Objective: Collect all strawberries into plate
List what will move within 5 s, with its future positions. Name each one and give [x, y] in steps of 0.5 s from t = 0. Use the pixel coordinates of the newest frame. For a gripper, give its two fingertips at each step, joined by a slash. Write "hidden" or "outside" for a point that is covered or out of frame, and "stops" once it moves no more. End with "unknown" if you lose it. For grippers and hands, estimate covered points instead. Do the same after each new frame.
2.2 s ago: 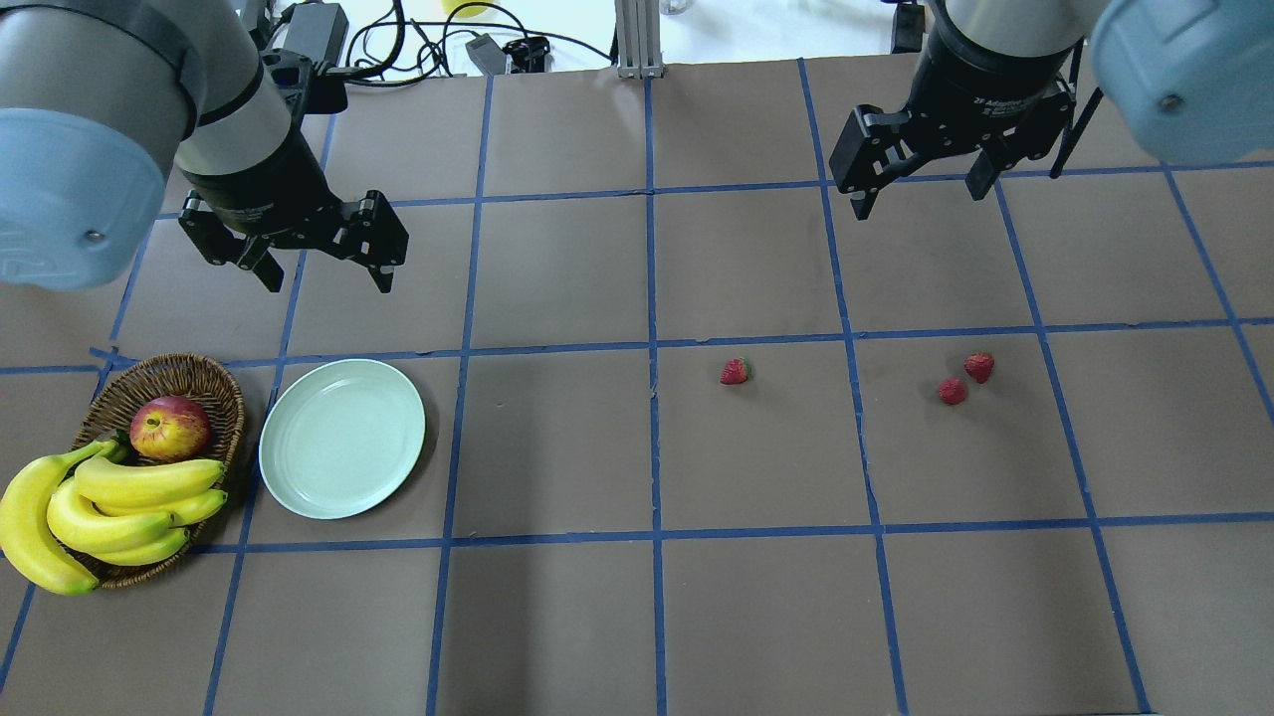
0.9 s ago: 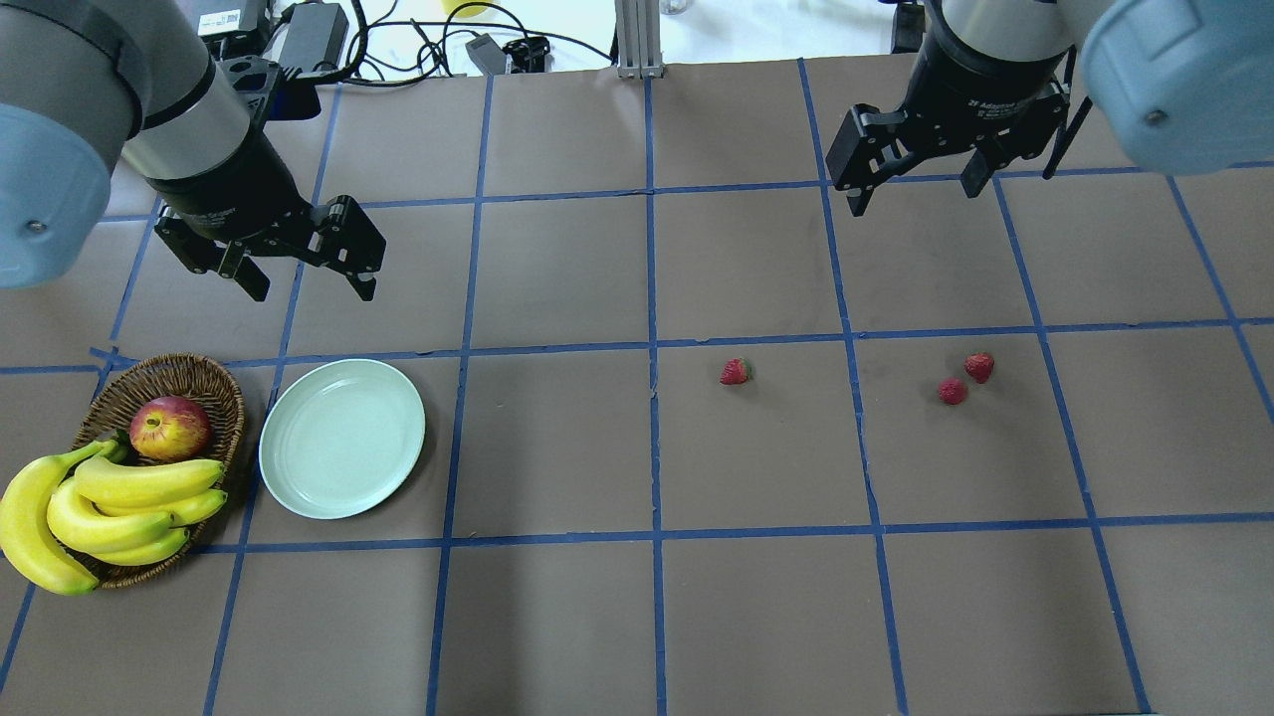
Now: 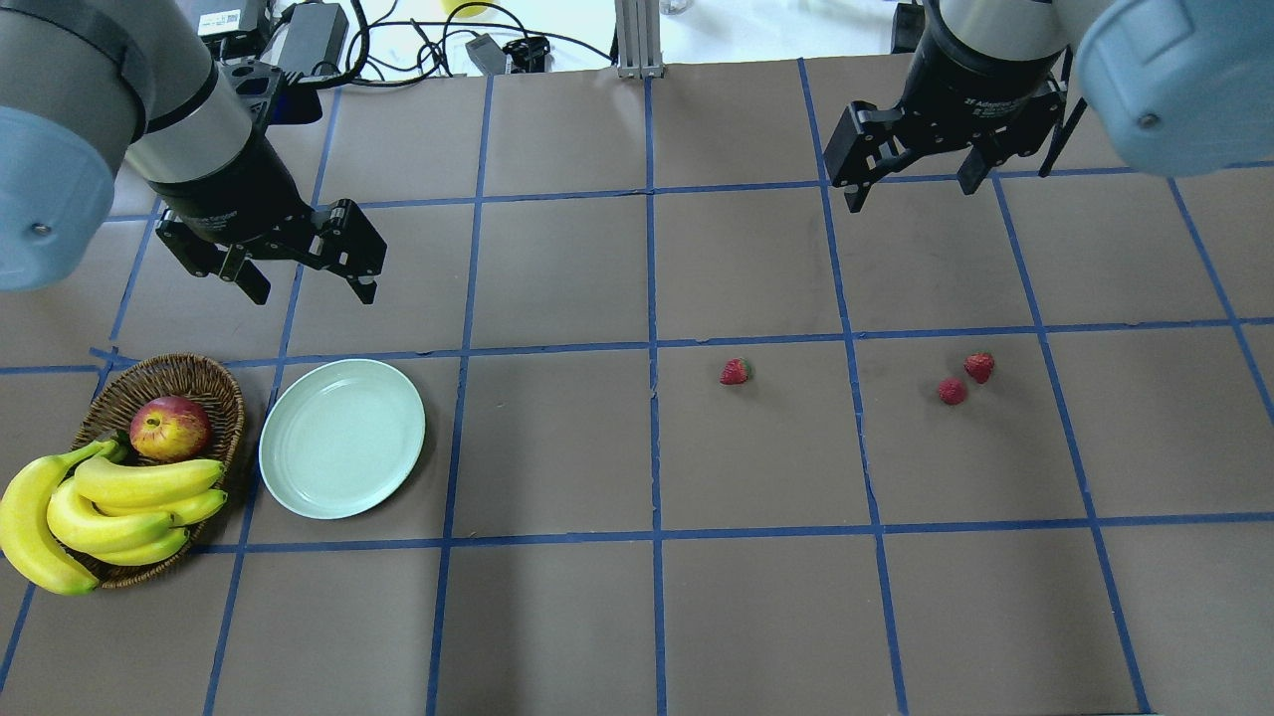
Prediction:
red strawberry: [735, 372] [735, 372] [735, 372] [735, 372] [735, 372] [733, 373] [723, 372] [650, 401] [604, 427] [593, 436] [593, 436]
robot's right gripper: [854, 202]/[958, 187] [797, 217]/[890, 213] [701, 299]/[779, 306] [704, 332]/[773, 353] [710, 350]/[777, 370] [719, 356]/[761, 370] [720, 367]/[745, 374] [647, 389]/[672, 397] [591, 419]/[615, 429] [577, 394]/[636, 414] [756, 324]/[834, 328]

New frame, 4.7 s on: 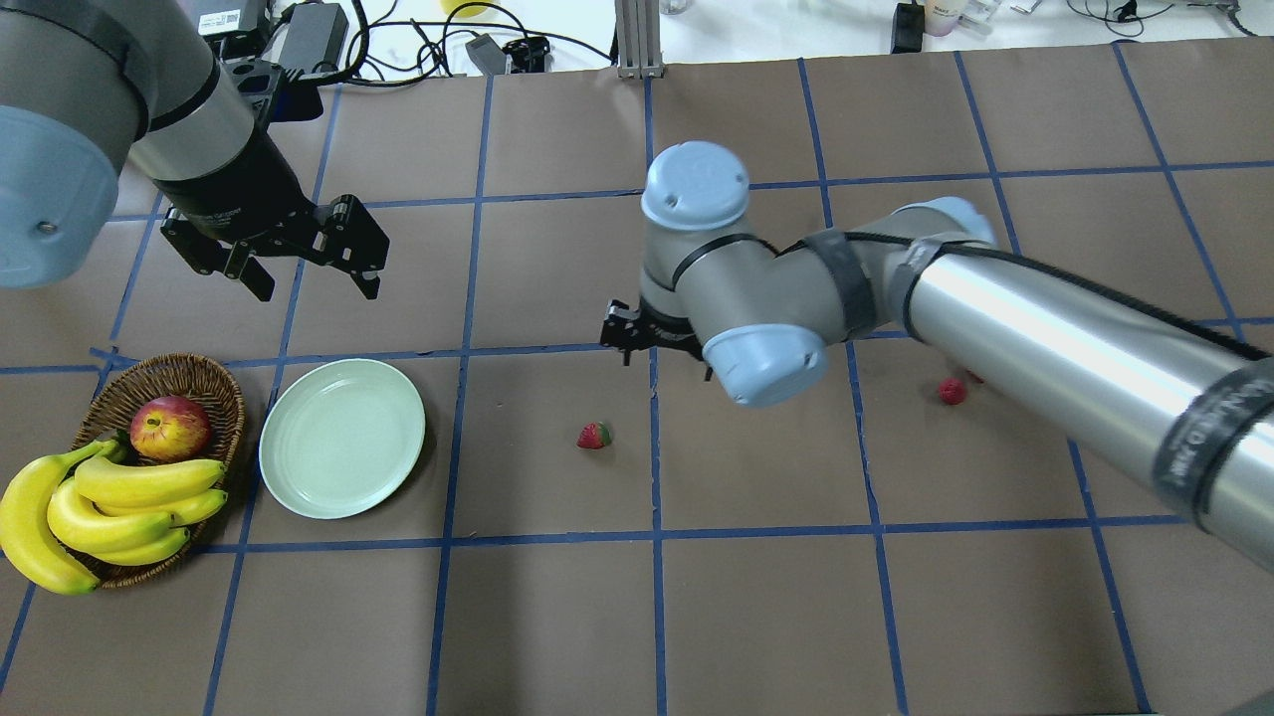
red strawberry: [952, 392] [952, 392] [951, 392] [948, 392] [945, 392] [944, 382] [802, 355] [687, 376] [629, 398] [640, 388] [649, 380]
robot's left gripper: [276, 294]/[372, 291] [276, 295]/[372, 291] [276, 294]/[373, 291] [275, 294]/[371, 291] [272, 293]/[369, 291] [272, 294]/[368, 292] [271, 294]/[368, 292] [273, 294]/[369, 292] [270, 307]/[367, 308] [263, 312]/[361, 315] [260, 312]/[357, 315]
robot's right gripper: [629, 360]/[701, 375] [859, 317]/[939, 314] [926, 378]/[1001, 374] [918, 383]/[991, 382] [917, 385]/[969, 387] [931, 379]/[956, 380] [799, 342]/[824, 346] [647, 375]/[670, 381] [618, 392]/[641, 398] [602, 362]/[666, 374] [773, 284]/[850, 287]

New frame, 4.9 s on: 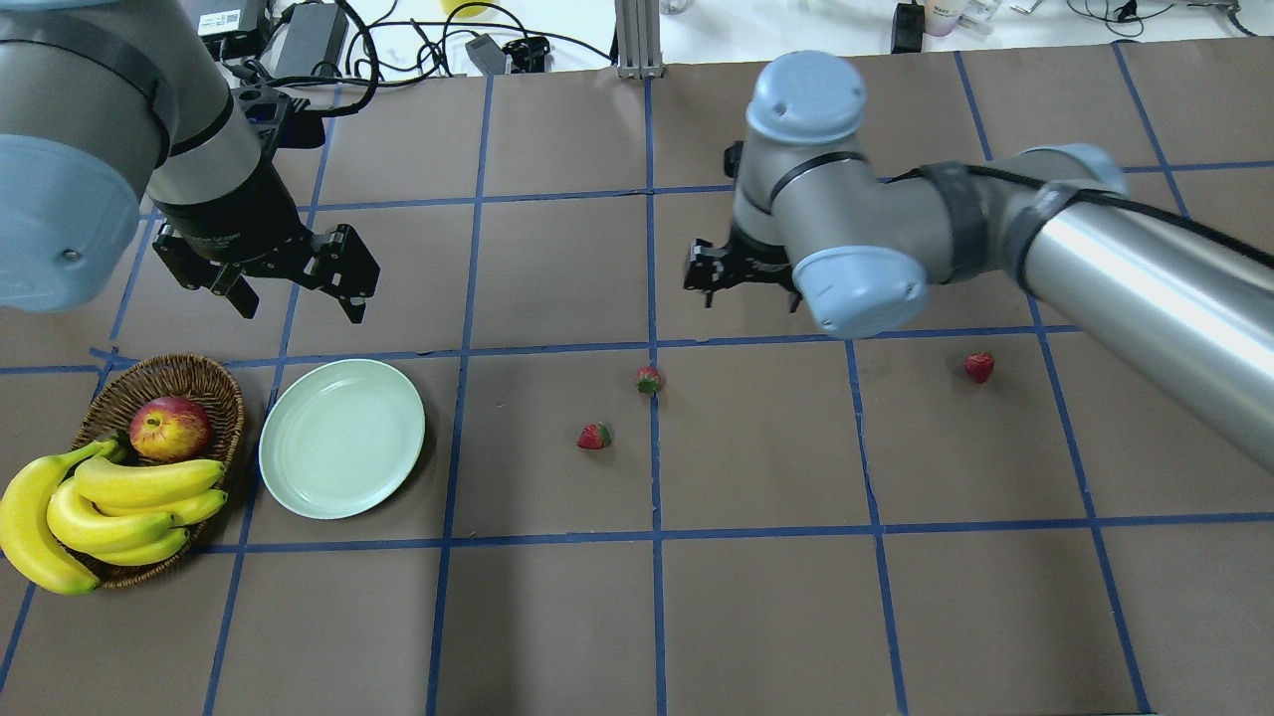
red strawberry: [977, 366] [977, 366] [977, 366] [977, 367] [975, 363] [920, 349] [780, 357] [654, 398] [596, 389] [559, 387] [521, 386]
robot's right gripper: [708, 300]/[785, 306] [905, 292]/[981, 294] [941, 340]/[1014, 344] [944, 362]/[1009, 363] [957, 371]/[982, 371] [927, 340]/[953, 340] [756, 357]/[782, 359] [635, 398]/[660, 406] [580, 385]/[603, 397] [556, 378]/[586, 397] [548, 369]/[611, 405]

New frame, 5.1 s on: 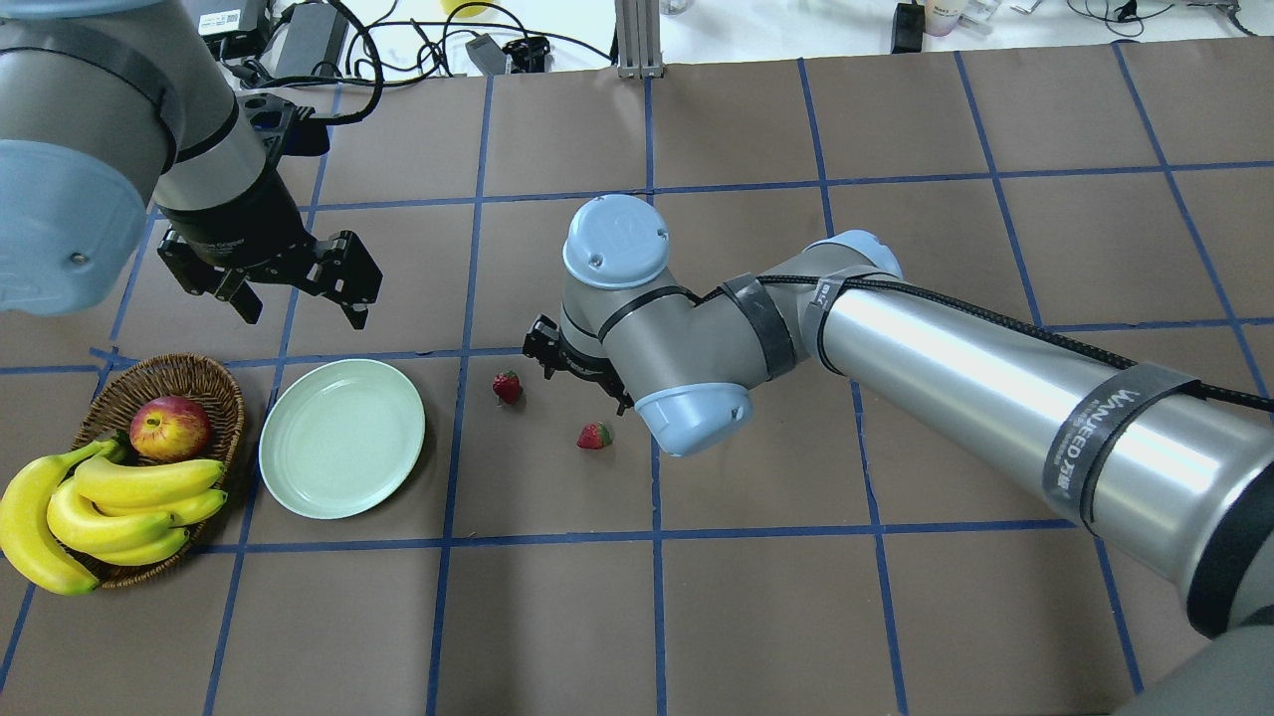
red strawberry: [508, 386] [515, 386] [516, 386] [516, 386] [516, 386] [516, 386] [515, 387] [512, 386] [450, 340] [322, 353] [348, 426]
robot's left gripper: [263, 317]/[360, 321] [263, 320]/[359, 322] [281, 326]/[374, 327] [372, 335]/[453, 336] [422, 362]/[495, 361] [463, 381]/[530, 378] [483, 389]/[546, 384] [505, 389]/[529, 387] [446, 332]/[471, 331] [313, 359]/[339, 361] [304, 407]/[333, 410]
robot's right gripper: [559, 370]/[624, 403] [718, 310]/[797, 322] [844, 176]/[941, 177] [783, 124]/[894, 116] [837, 117]/[948, 113] [868, 138]/[978, 128] [874, 148]/[985, 136] [887, 155]/[998, 140] [896, 156]/[1008, 141] [890, 164]/[1001, 149] [890, 164]/[1002, 149]

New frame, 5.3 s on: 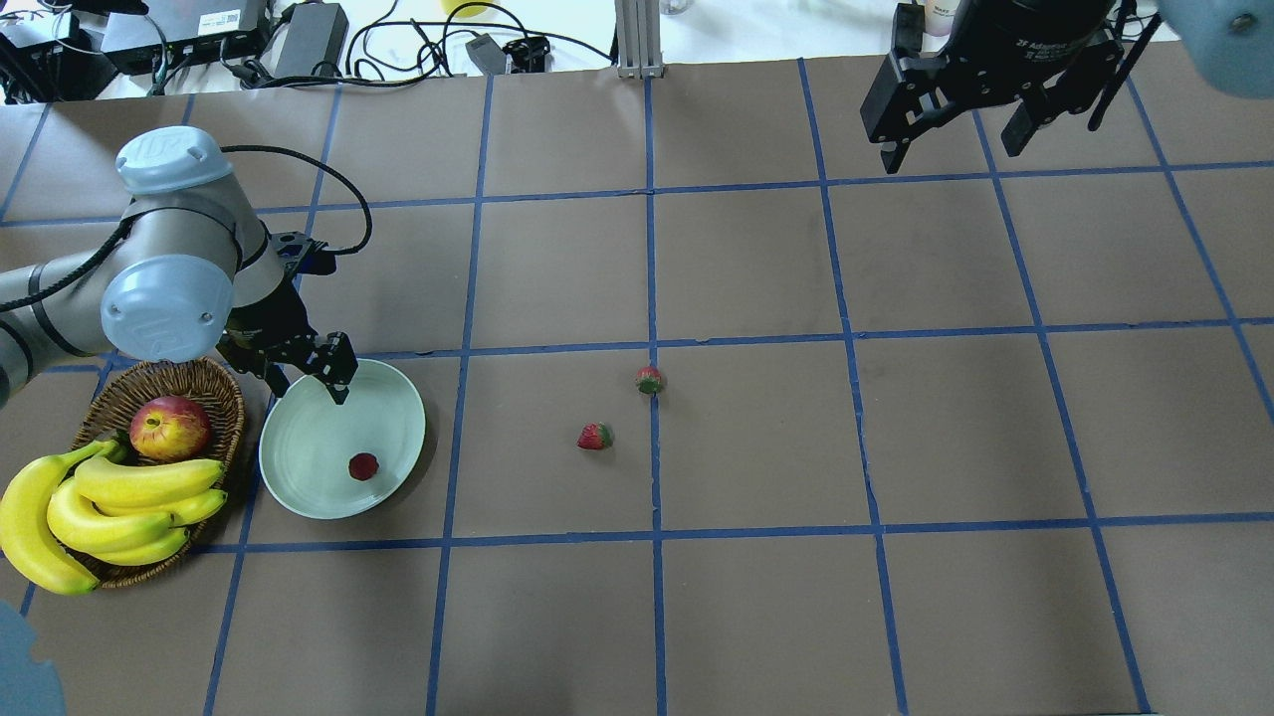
red strawberry: [593, 436] [593, 436] [593, 436] [593, 436] [593, 436] [593, 436] [592, 433] [558, 385] [411, 356] [323, 403] [322, 425]
robot's left gripper: [292, 395]/[341, 400] [351, 330]/[425, 332] [462, 340]/[536, 341] [530, 391]/[599, 385] [550, 419]/[616, 411] [569, 430]/[623, 421] [587, 430]/[610, 426] [555, 386]/[579, 382] [397, 348]/[421, 344] [316, 401]/[340, 395] [299, 405]/[345, 393]

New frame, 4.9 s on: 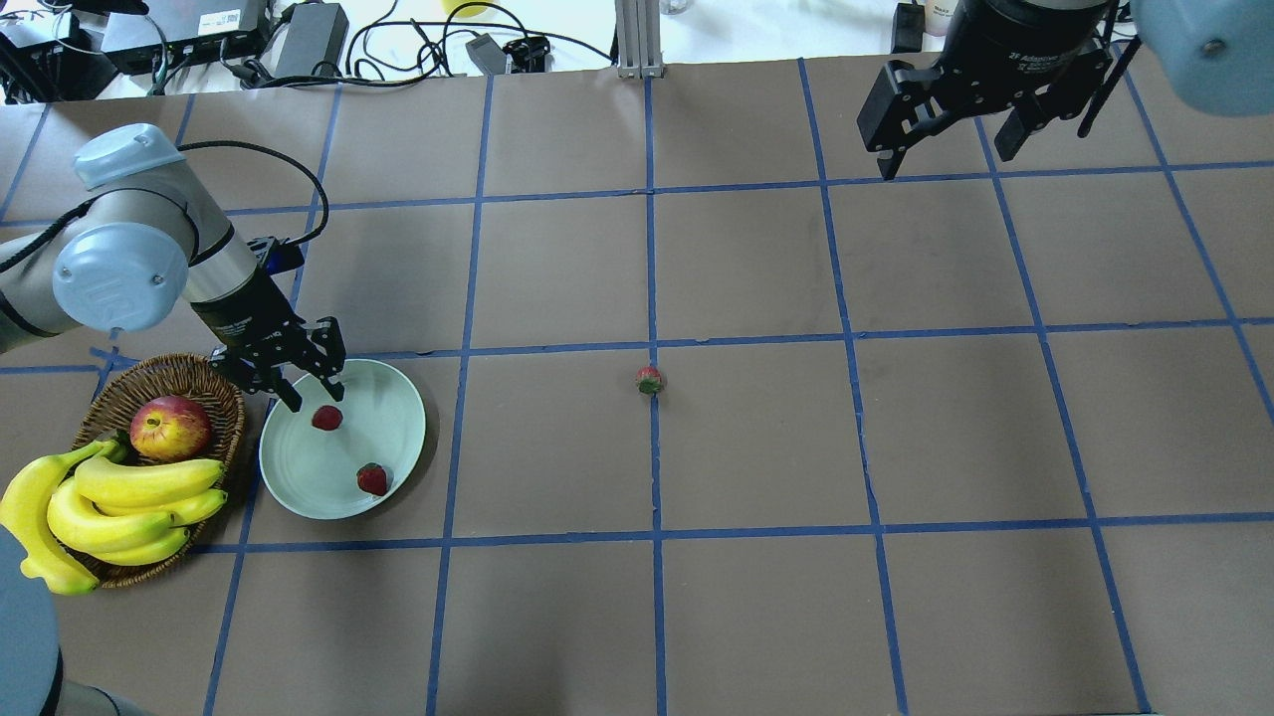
red strawberry: [326, 418] [310, 445] stops
red strawberry: [649, 380] [649, 380] [649, 380] [649, 380] [649, 380] [649, 380] [639, 365] [548, 341] [412, 343] [344, 394] [338, 475]
robot's left gripper: [304, 408]/[340, 398] [305, 377]/[374, 358] [427, 340]/[493, 315] [524, 341]/[590, 317] [591, 359]/[658, 340] [617, 389]/[679, 373] [641, 382]/[665, 376] [555, 342]/[579, 335] [398, 355]/[424, 350] [332, 390]/[360, 385] [257, 357]/[334, 343]

